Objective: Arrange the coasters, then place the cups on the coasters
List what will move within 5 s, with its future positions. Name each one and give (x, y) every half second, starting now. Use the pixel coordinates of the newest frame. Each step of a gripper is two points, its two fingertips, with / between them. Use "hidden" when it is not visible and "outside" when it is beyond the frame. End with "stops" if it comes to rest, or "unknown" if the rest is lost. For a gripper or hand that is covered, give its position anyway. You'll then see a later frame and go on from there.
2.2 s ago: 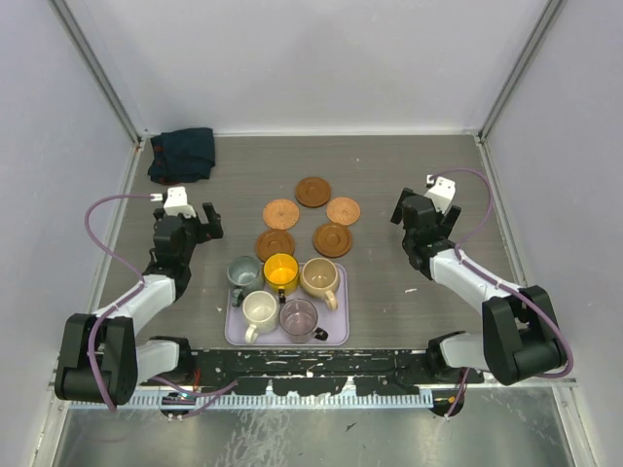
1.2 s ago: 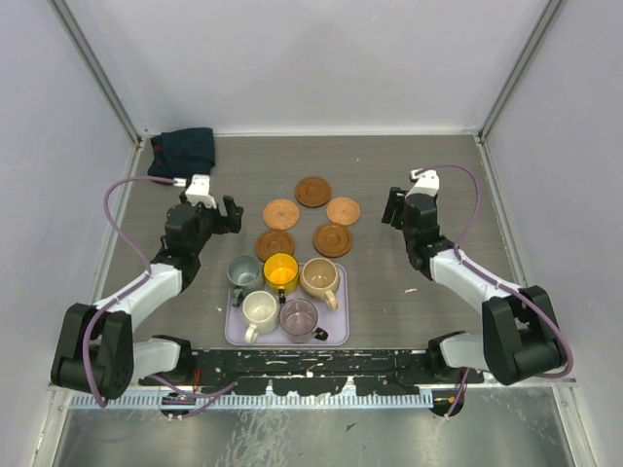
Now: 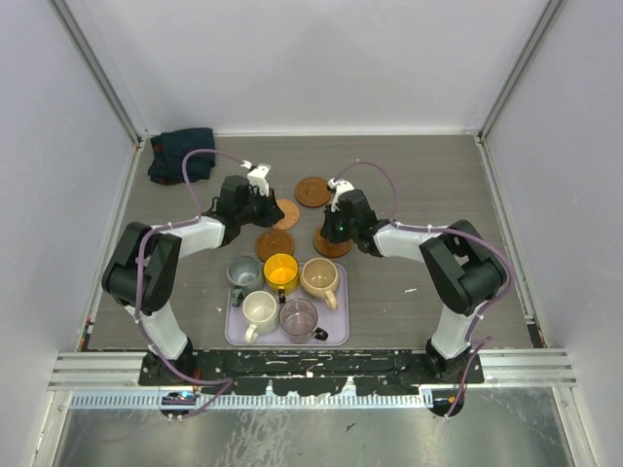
dark brown wooden coaster: (312, 192) (312, 192) (313, 189) (315, 180) (318, 175) stops
light orange woven coaster: (281, 214) (281, 214) (277, 212) (270, 209) stops
dark brown wooden coaster: (332, 240) (325, 235) (311, 223) (308, 211) (311, 204) stops
robot's left gripper: (283, 214)/(284, 215) (284, 220)/(286, 220) (277, 209)/(280, 209) (263, 198)/(265, 198) (266, 201)/(269, 201) (265, 210)/(267, 210) (264, 205)/(267, 205) (248, 195)/(252, 195) (254, 197)/(264, 196) (265, 208)/(267, 208) (262, 212)/(265, 212)
robot's right gripper: (323, 232)/(323, 232) (315, 227)/(315, 227) (301, 208)/(301, 208) (315, 197)/(315, 197) (328, 200)/(328, 200) (342, 212)/(342, 212) (368, 208)/(368, 208) (373, 197)/(373, 197) (354, 195)/(355, 195) (349, 204)/(349, 204) (353, 210)/(353, 210)

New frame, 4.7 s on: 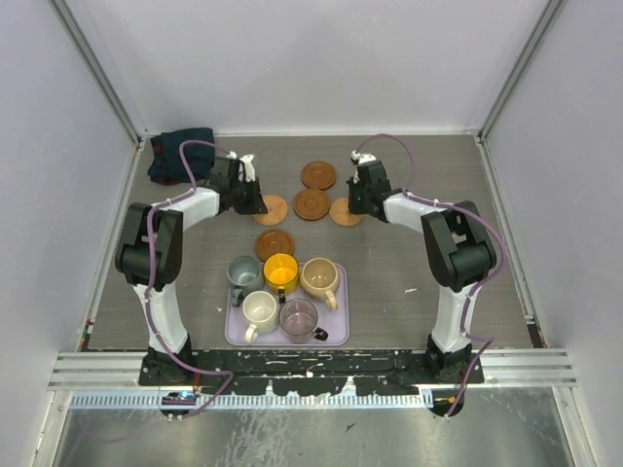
light orange woven coaster: (270, 209) (267, 210) (267, 211) (273, 211) (275, 212) (275, 212) (268, 209) (256, 197) (250, 187) (246, 186) (244, 186)
light orange woven coaster: (347, 211) (353, 208) (368, 200) (386, 193) stops
robot's left gripper: (265, 211)/(267, 211) (256, 210)/(259, 210) (249, 207)/(257, 206) (258, 210)/(265, 210) (258, 200)/(268, 200) (263, 212)/(276, 212) (254, 211)/(270, 211) (239, 198)/(254, 196) (232, 187)/(247, 184) (230, 187)/(248, 183) (252, 178)/(269, 175)
robot's right gripper: (350, 207)/(350, 207) (356, 209)/(356, 209) (375, 198)/(375, 198) (394, 192)/(394, 192) (392, 183)/(395, 184) (373, 181)/(376, 181) (367, 177)/(371, 177) (360, 175)/(364, 175) (348, 175)/(352, 175) (338, 171)/(341, 171) (325, 165)/(327, 164)

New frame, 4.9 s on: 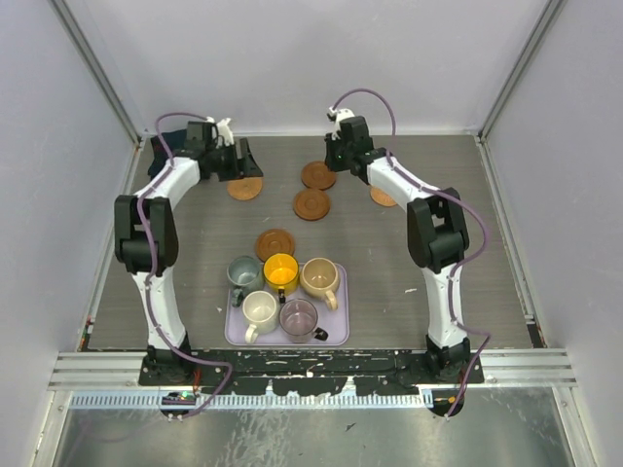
dark brown wooden coaster: (318, 175) (318, 175) (322, 176) (331, 180) (341, 190) stops
dark brown wooden coaster: (311, 204) (311, 204) (311, 204) (311, 205) (303, 198) (299, 194) stops
robot's left gripper: (247, 177)/(264, 174) (292, 193)/(308, 194) (308, 194)/(322, 193) (309, 202)/(323, 200) (299, 192)/(316, 190) (290, 186)/(308, 184) (285, 184)/(303, 182) (288, 174)/(305, 172) (275, 219)/(287, 219) (279, 242)/(281, 241) (271, 242)/(273, 242)
robot's right gripper: (326, 163)/(328, 163) (320, 176)/(322, 176) (319, 178)/(321, 178) (330, 182)/(333, 182) (342, 193)/(344, 192) (340, 194)/(343, 193) (340, 194)/(342, 194) (336, 166)/(342, 164) (340, 183)/(346, 181) (345, 188)/(352, 187) (348, 189)/(355, 188)

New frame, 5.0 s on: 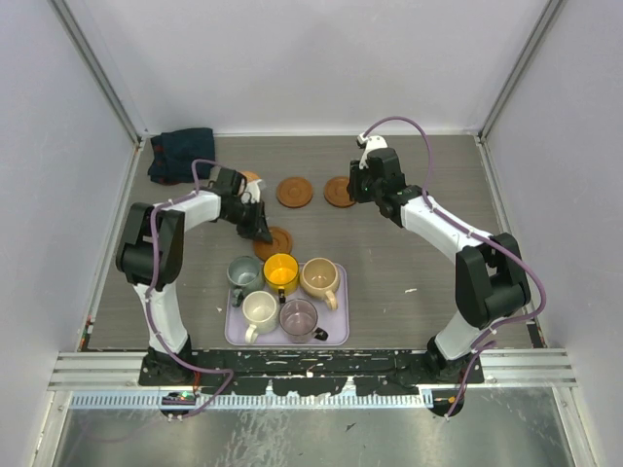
light orange woven coaster: (244, 186) (244, 186) (244, 186) (244, 186) (244, 186) (244, 186) (244, 186) (245, 186) (251, 190) (259, 194) (270, 195)
dark brown wooden coaster: (273, 243) (242, 222) (220, 214) (210, 211) stops
robot's left gripper: (270, 241)/(271, 240) (240, 221)/(242, 221) (210, 213)/(211, 212) (208, 209)/(211, 207) (225, 177)/(238, 172) (246, 167)/(264, 168) (240, 183)/(255, 185) (242, 184)/(253, 185) (247, 190)/(259, 191) (257, 194)/(269, 196) (270, 193)/(281, 196)
robot's right gripper: (348, 189)/(355, 188) (350, 192)/(358, 192) (356, 193)/(364, 193) (385, 196)/(392, 196) (362, 190)/(369, 190) (353, 188)/(361, 187) (353, 189)/(360, 188) (354, 188)/(361, 187) (353, 190)/(360, 190) (346, 188)/(353, 187) (343, 193)/(350, 192)

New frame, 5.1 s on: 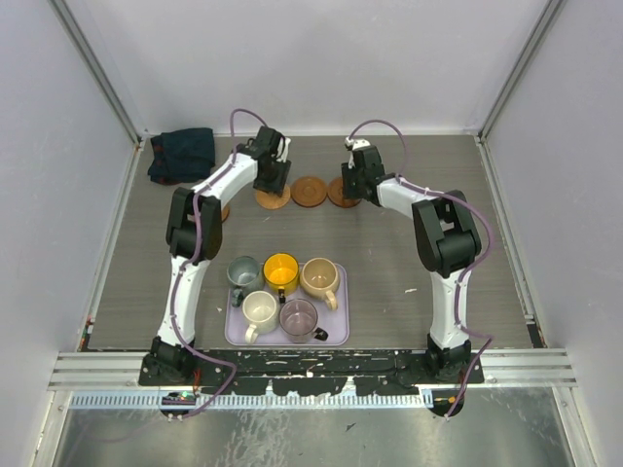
light orange woven coaster: hidden hidden hidden (386, 193) (386, 193) (386, 193) (388, 191) (395, 186) stops
dark brown wooden coaster: (210, 211) (210, 211) (210, 211) (210, 211) (210, 211) (210, 211) (210, 211) (210, 211) (217, 202) (223, 191) (224, 189)
robot's left gripper: (271, 193)/(283, 195) (270, 190)/(282, 193) (265, 188)/(278, 191) (265, 183)/(282, 186) (248, 180)/(267, 184) (217, 202)/(236, 203) (205, 206)/(224, 206) (207, 208)/(222, 207) (215, 192)/(229, 192) (218, 180)/(233, 179) (223, 180)/(238, 179)
robot's right gripper: (343, 192)/(350, 191) (343, 193)/(350, 192) (348, 193)/(354, 192) (346, 179)/(353, 178) (369, 177)/(376, 177) (383, 191)/(390, 191) (384, 192)/(391, 192) (393, 186)/(399, 186) (394, 185)/(401, 185) (392, 179)/(399, 179) (389, 175)/(396, 175)

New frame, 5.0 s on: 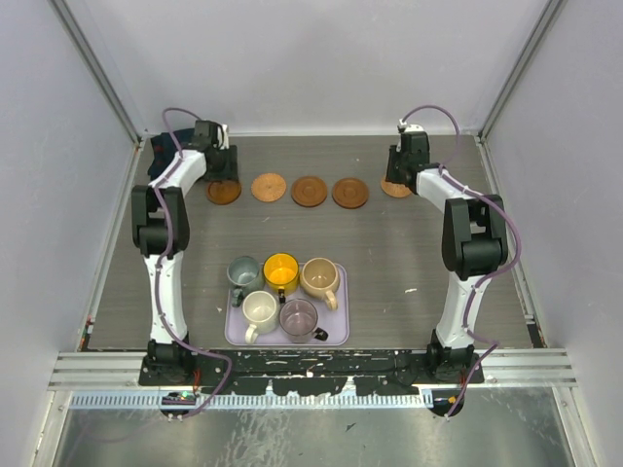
light orange woven coaster: (397, 184) (397, 184) (397, 184) (397, 184) (396, 188) (395, 192) (391, 195) (391, 196) (391, 196) hidden (391, 196)
robot's left gripper: (223, 181)/(239, 180) (235, 174)/(247, 173) (267, 175)/(271, 175) (273, 188)/(278, 189) (268, 191)/(274, 191) (265, 194)/(270, 194) (265, 193)/(272, 194) (262, 185)/(274, 186) (272, 187)/(284, 189) (264, 206)/(278, 207) (235, 221)/(261, 223)
robot's right gripper: (389, 175)/(396, 176) (394, 173)/(399, 173) (396, 180)/(397, 180) (396, 185)/(397, 185) (395, 192)/(396, 192) (394, 194)/(395, 194) (389, 196)/(392, 197) (391, 191)/(395, 192) (375, 188)/(379, 188) (375, 217)/(378, 217) (375, 224)/(385, 223)

